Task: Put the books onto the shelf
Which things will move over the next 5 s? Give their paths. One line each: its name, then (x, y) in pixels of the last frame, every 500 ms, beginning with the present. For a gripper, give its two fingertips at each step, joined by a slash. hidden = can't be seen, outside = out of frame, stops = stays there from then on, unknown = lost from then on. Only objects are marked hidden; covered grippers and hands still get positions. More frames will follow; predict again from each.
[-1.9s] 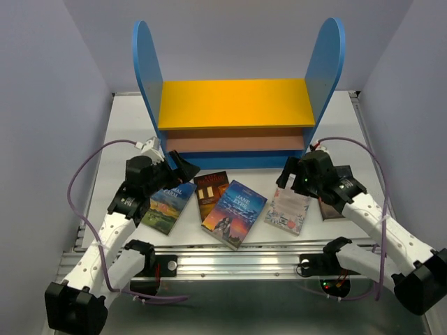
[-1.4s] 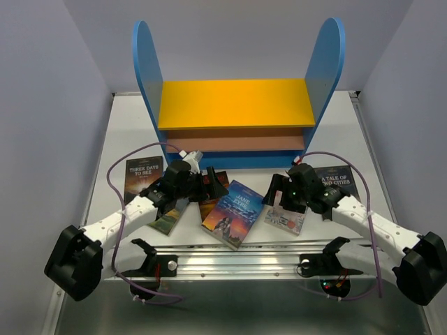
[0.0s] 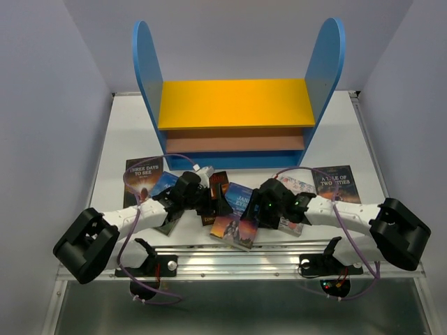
blue Jane Eyre book: (237, 216) (244, 216) (245, 216) (244, 214) (240, 204) (233, 167) (230, 105) (212, 88) (203, 96) (204, 101) (205, 103)
robot's left gripper: (219, 211)/(233, 211) (225, 210)/(236, 207) (239, 209)/(247, 207) (235, 225)/(239, 225) (233, 218)/(238, 218) (230, 191)/(234, 193) (229, 119)/(236, 117) (221, 99)/(226, 93) (211, 109)/(225, 87) (211, 119)/(228, 99) (209, 131)/(229, 120)
robot's right gripper: (241, 217)/(257, 225) (247, 220)/(259, 225) (255, 221)/(258, 223) (252, 220)/(253, 221) (244, 209)/(260, 216) (259, 182)/(276, 186) (269, 179)/(290, 184) (263, 174)/(285, 175) (259, 165)/(283, 166) (249, 140)/(275, 140) (248, 105)/(264, 104)

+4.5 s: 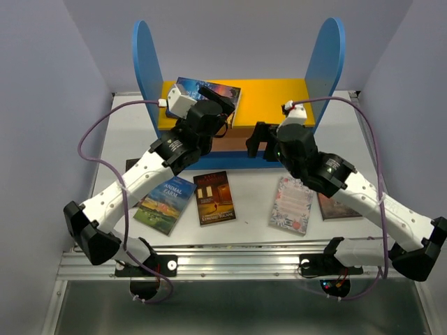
blue Jane Eyre book: (204, 101) (205, 103) (200, 103) (196, 102) (193, 102) stops
robot's left gripper: (211, 119)/(228, 99) (209, 131)/(229, 120) (178, 142)/(199, 130) (187, 140)/(210, 129) (193, 135)/(215, 125) (195, 134)/(216, 125) (189, 176)/(210, 167) (167, 191)/(185, 176) (190, 208)/(208, 197) (194, 212)/(209, 201) (200, 210)/(205, 206)
robot's right gripper: (249, 139)/(275, 140) (248, 105)/(264, 104) (237, 104)/(248, 100) (228, 101)/(238, 96) (224, 98)/(235, 91) (228, 94)/(247, 88) (262, 107)/(289, 105) (229, 197)/(248, 191) (223, 198)/(244, 197) (221, 203)/(242, 202) (218, 202)/(232, 203)

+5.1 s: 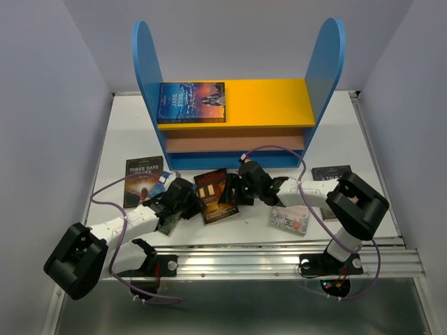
brown Edward Tulane book: (217, 196) (220, 193) (224, 185) (231, 175) (235, 169) (232, 162) (228, 159) (224, 154) (216, 132) (208, 114) (202, 107)
robot's left gripper: (201, 209)/(205, 206) (207, 208)/(211, 206) (203, 210)/(214, 202) (209, 195)/(221, 186) (217, 186)/(225, 185) (214, 184)/(223, 183) (224, 182)/(225, 181) (218, 179)/(219, 179) (215, 164)/(216, 164) (219, 109)/(221, 107) (211, 108)/(212, 105)
robot's right gripper: (217, 202)/(231, 203) (219, 197)/(223, 198) (223, 196)/(227, 196) (237, 179)/(240, 180) (239, 178)/(241, 178) (240, 167)/(242, 167) (239, 167)/(240, 167) (238, 159)/(252, 162) (265, 148)/(284, 152) (268, 147)/(289, 151) (269, 142)/(292, 147)

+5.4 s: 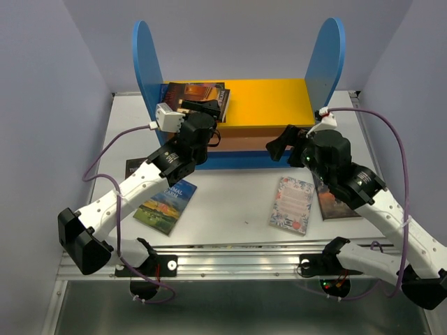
robot's left gripper: (208, 119)/(214, 101) (213, 124)/(223, 103) (216, 129)/(232, 114) (184, 140)/(200, 124) (176, 144)/(192, 129) (177, 146)/(193, 130) (178, 147)/(194, 132) (179, 148)/(195, 133) (174, 184)/(193, 170) (198, 189)/(217, 179) (251, 190)/(269, 187)
robot's right gripper: (268, 143)/(291, 147) (245, 129)/(268, 127) (238, 113)/(245, 111) (229, 106)/(235, 105) (221, 102)/(227, 100) (215, 99)/(222, 96) (213, 96)/(220, 94) (211, 96)/(222, 91) (244, 123)/(268, 117) (269, 175)/(292, 178) (297, 191)/(317, 203)

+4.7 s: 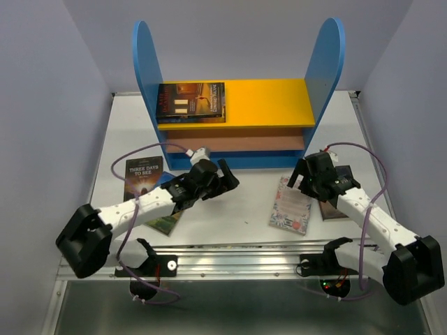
floral Little Women book: (291, 205) (291, 205) (291, 205) (288, 198) (285, 194) (284, 192) (287, 193) (285, 196) (278, 202) (272, 207) (268, 210)
robot's left gripper: (218, 189)/(237, 182) (262, 193)/(280, 191) (272, 204)/(280, 204) (274, 202)/(274, 202) (273, 202)/(273, 202) (275, 203)/(275, 203) (273, 203)/(276, 203) (258, 189)/(277, 188) (263, 181)/(285, 180) (258, 172)/(281, 171) (254, 190)/(276, 183)
robot's right gripper: (289, 184)/(311, 193) (297, 200)/(317, 213) (292, 194)/(307, 210) (294, 187)/(305, 199) (289, 179)/(298, 189) (285, 192)/(289, 194) (293, 192)/(297, 195) (292, 194)/(297, 196) (283, 200)/(288, 200) (275, 205)/(280, 204) (269, 206)/(273, 205)

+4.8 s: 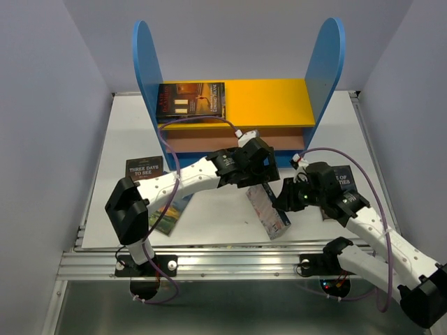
floral Little Women book: (268, 209) (267, 210) (270, 209) (259, 208) (258, 188) (243, 124) (208, 81) (204, 86) (202, 93) (201, 98) (201, 98)
robot's left gripper: (254, 183)/(278, 178) (253, 196)/(272, 188) (262, 192)/(267, 190) (245, 195)/(251, 194) (244, 180)/(249, 181) (228, 113)/(235, 111) (195, 81)/(200, 76) (185, 92)/(188, 86) (178, 110)/(184, 87) (178, 119)/(189, 96) (171, 116)/(183, 94)
robot's right gripper: (272, 206)/(276, 204) (267, 207)/(272, 206) (268, 207)/(272, 206) (269, 187)/(288, 180) (287, 174)/(312, 178) (283, 173)/(308, 177) (273, 175)/(297, 176) (267, 168)/(291, 168) (257, 149)/(282, 148) (244, 119)/(271, 117) (244, 107)/(269, 99)

